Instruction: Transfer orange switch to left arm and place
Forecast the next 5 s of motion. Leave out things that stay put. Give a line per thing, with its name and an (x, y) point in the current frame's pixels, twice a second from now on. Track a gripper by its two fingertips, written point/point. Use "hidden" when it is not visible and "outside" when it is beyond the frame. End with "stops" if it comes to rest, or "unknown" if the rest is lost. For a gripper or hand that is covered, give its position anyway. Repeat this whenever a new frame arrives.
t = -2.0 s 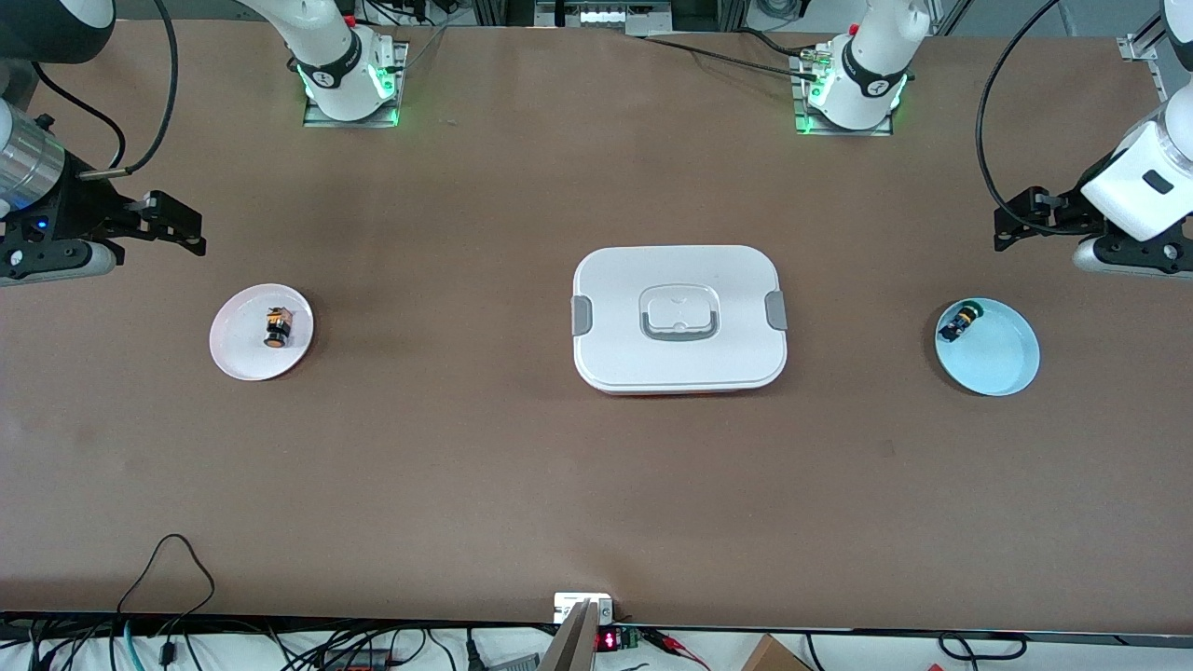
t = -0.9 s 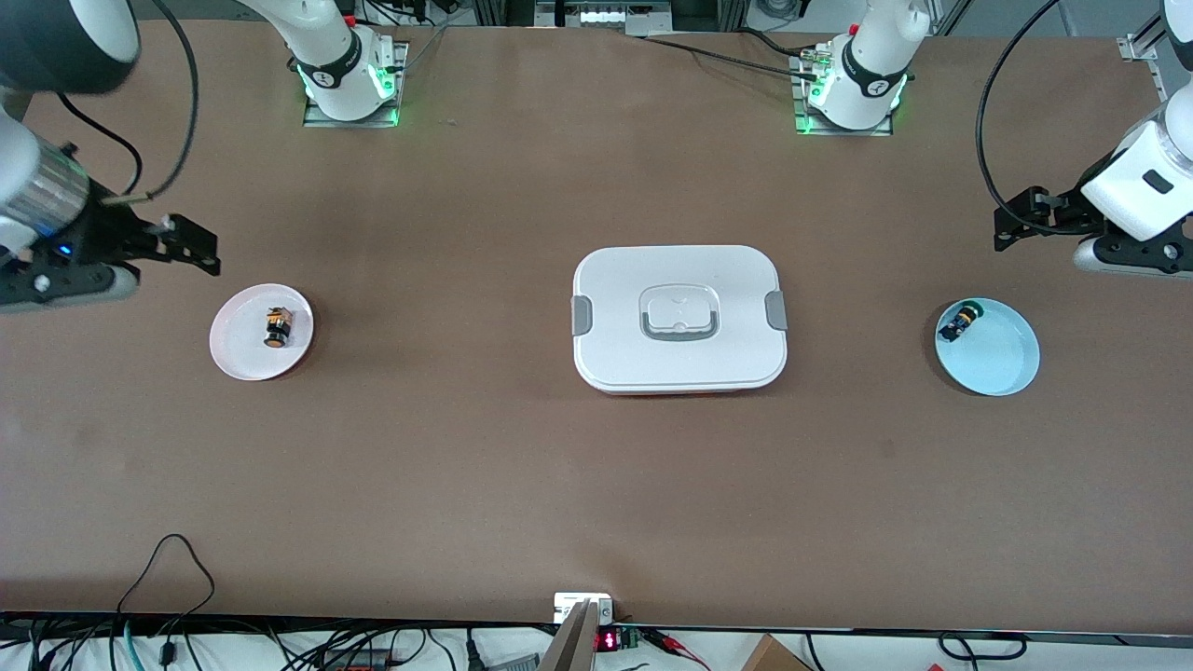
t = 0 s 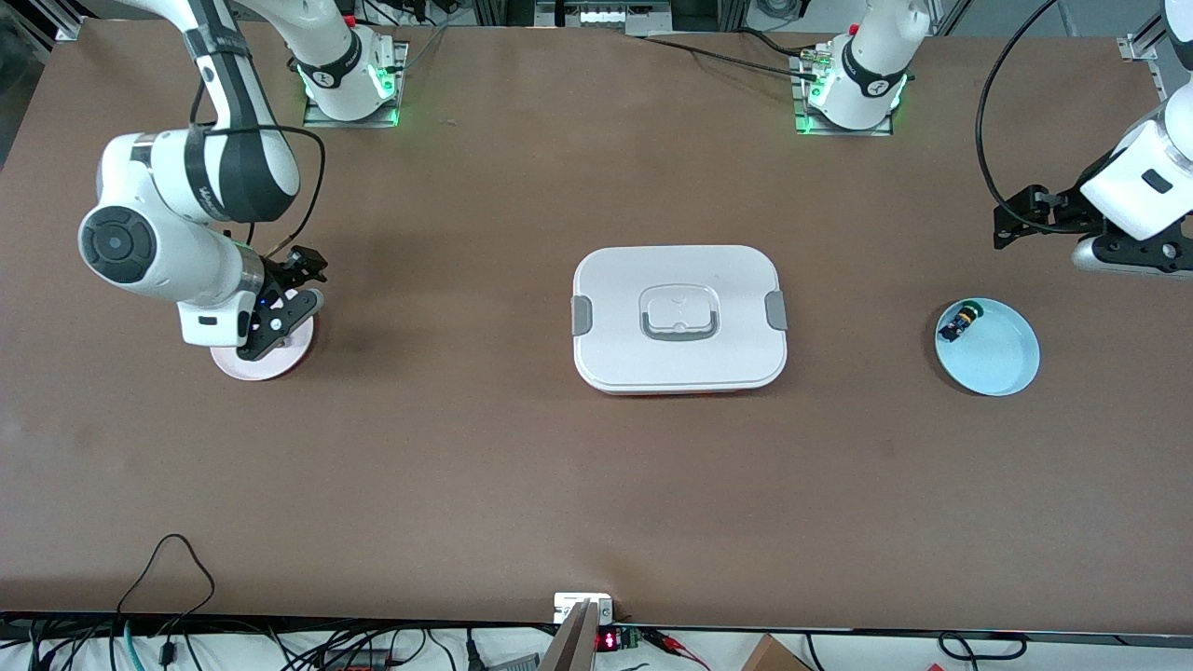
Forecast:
orange and black switch: hidden hidden hidden (278, 326) (278, 326) (278, 326) hidden hidden hidden hidden (391, 313)
robot's right gripper: (274, 316)/(317, 279) (276, 340)/(300, 294) (270, 358)/(277, 309) (251, 348)/(260, 302) (259, 347)/(267, 301) (264, 349)/(272, 303) (270, 354)/(278, 308) (276, 350)/(282, 315) (276, 351)/(282, 316) (290, 353)/(292, 316) (355, 345)/(356, 304)

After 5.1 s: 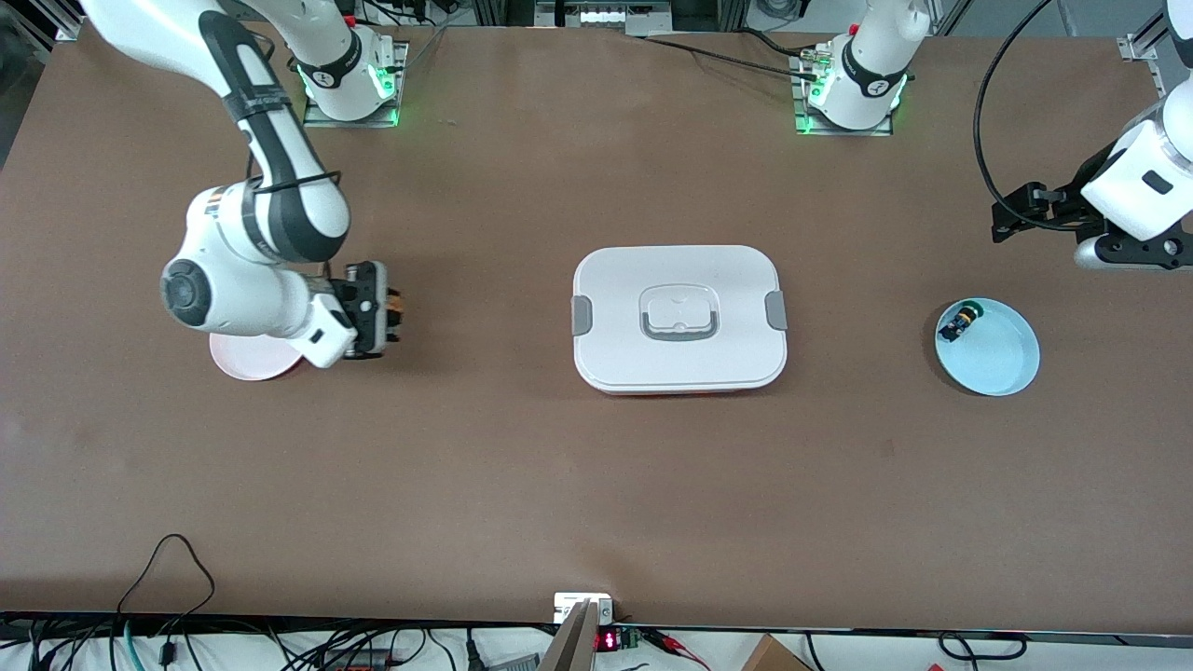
orange and black switch: (391, 313) (522, 282) (639, 244) (701, 226) (713, 226) (717, 228) stops
robot's left gripper: (996, 235)/(1072, 238) (986, 234)/(1062, 238) (946, 219)/(1012, 226) (959, 146)/(983, 169) (877, 170)/(876, 188) (766, 171)/(773, 188) (739, 201)/(741, 217) (709, 216)/(709, 227) stops
robot's right gripper: (393, 338)/(394, 297) (531, 304)/(532, 257) (653, 268)/(654, 211) (729, 242)/(733, 181) (725, 252)/(730, 193) (726, 259)/(730, 200) (725, 260)/(729, 202) (725, 260)/(729, 202) (726, 261)/(729, 203) (726, 261)/(730, 203) (702, 284)/(707, 208)

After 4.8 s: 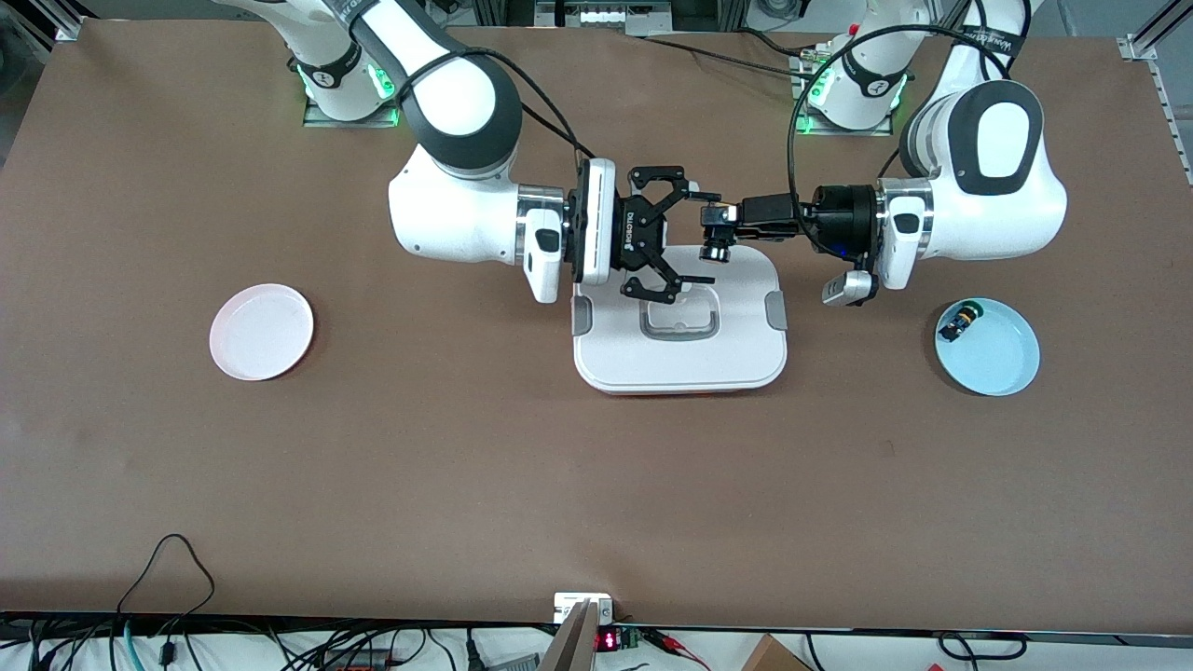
orange and black switch: (718, 231) (729, 237) (806, 261) hidden hidden hidden (986, 356) stops
robot's left gripper: (702, 217)/(702, 223) (710, 219)/(714, 228) (786, 244)/(800, 254) (920, 279)/(938, 292) (990, 327)/(1002, 344) (1013, 347)/(1020, 364) (998, 346)/(1002, 364) (992, 336)/(999, 372) (1002, 303)/(1018, 354) (977, 264)/(1022, 308) (977, 253)/(1041, 283)
robot's right gripper: (713, 276)/(719, 202) (656, 298)/(653, 219) (539, 297)/(519, 219) (480, 294)/(455, 222) (393, 341)/(389, 264) (280, 342)/(307, 271) (190, 307)/(242, 252) (154, 248)/(227, 221) (129, 242)/(205, 220) (114, 244)/(192, 224) (118, 245)/(197, 224)

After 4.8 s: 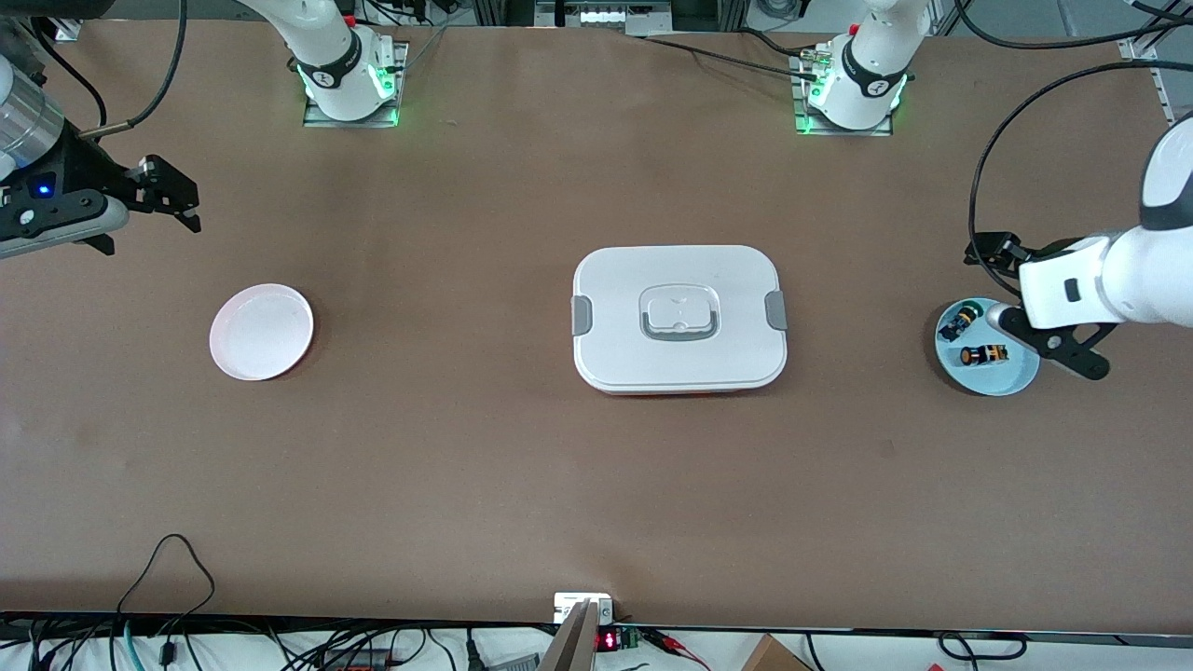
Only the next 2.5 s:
robot's left gripper: (970, 257)/(1027, 291) (975, 257)/(1042, 281) (999, 275)/(1073, 288) (988, 249)/(1062, 247) (990, 257)/(1064, 260) (990, 255)/(1063, 258)
robot's right gripper: (114, 248)/(193, 228) (121, 237)/(198, 217) (137, 224)/(211, 207) (138, 221)/(212, 209) (126, 253)/(203, 241) (129, 256)/(205, 245)

